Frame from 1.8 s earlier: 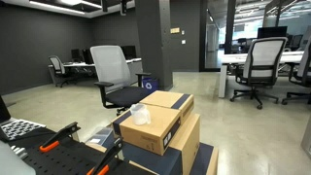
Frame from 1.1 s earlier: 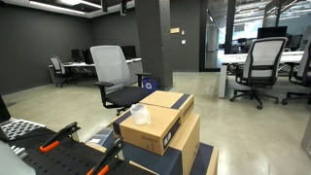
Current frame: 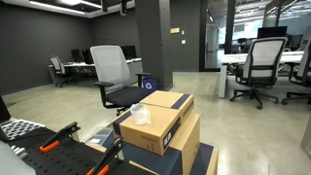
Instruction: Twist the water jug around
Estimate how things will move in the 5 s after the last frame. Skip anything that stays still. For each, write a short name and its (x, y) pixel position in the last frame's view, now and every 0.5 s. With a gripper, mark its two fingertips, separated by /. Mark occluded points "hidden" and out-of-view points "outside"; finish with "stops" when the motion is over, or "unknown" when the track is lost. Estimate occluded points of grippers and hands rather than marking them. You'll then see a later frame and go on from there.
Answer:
gripper: (125, 15)/(108, 13) (125, 15)/(108, 13) (125, 15)/(108, 13) (129, 20)/(113, 19) (135, 24)/(118, 24) (145, 28)/(126, 30) (148, 40)/(129, 41) (153, 47)/(134, 48) (157, 56)/(138, 57) (160, 58)/(141, 59) (161, 61)/(142, 62)

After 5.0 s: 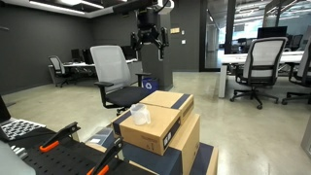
gripper: (161, 61)/(142, 62) (161, 64)/(140, 66) (163, 63)/(142, 64) (163, 63)/(142, 64) (162, 60)/(142, 61) (162, 61)/(142, 63) (163, 67)/(144, 68) (167, 80)/(147, 80) (172, 90)/(152, 91) (174, 94)/(154, 95) (175, 104)/(156, 107)

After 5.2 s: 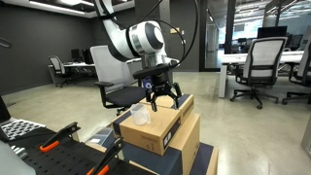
gripper: (176, 109)/(157, 111) (177, 109)/(158, 111) (175, 108)/(157, 110) (175, 105)/(158, 106) (176, 103)/(160, 104) (170, 105)/(155, 105) (170, 107)/(156, 105) (169, 109)/(160, 108) (165, 110)/(164, 110) (163, 114)/(162, 114) (162, 116)/(161, 116)

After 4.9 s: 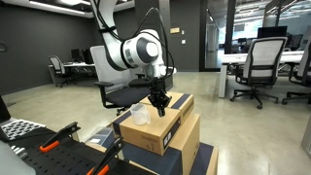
gripper: (163, 116)/(162, 116) (162, 115)/(160, 115) (161, 116)/(160, 116) (157, 109)/(156, 109) (158, 109)/(157, 109) (157, 111)/(156, 111) (155, 116)/(154, 116) (157, 118)/(156, 117) (158, 120)/(156, 119) (155, 110)/(154, 110) (157, 113)/(156, 112)

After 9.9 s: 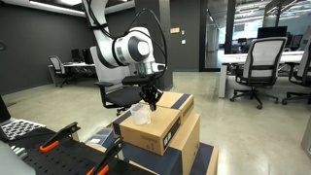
gripper: (155, 111)/(154, 111) (154, 111)/(153, 111) (155, 111)/(154, 111) (154, 112)/(153, 112) (153, 113)/(152, 113) (152, 116)/(151, 115) (151, 117)/(150, 116) (149, 118)/(148, 118) (147, 119)/(146, 119) (146, 119)/(145, 119) (144, 119)/(143, 119)

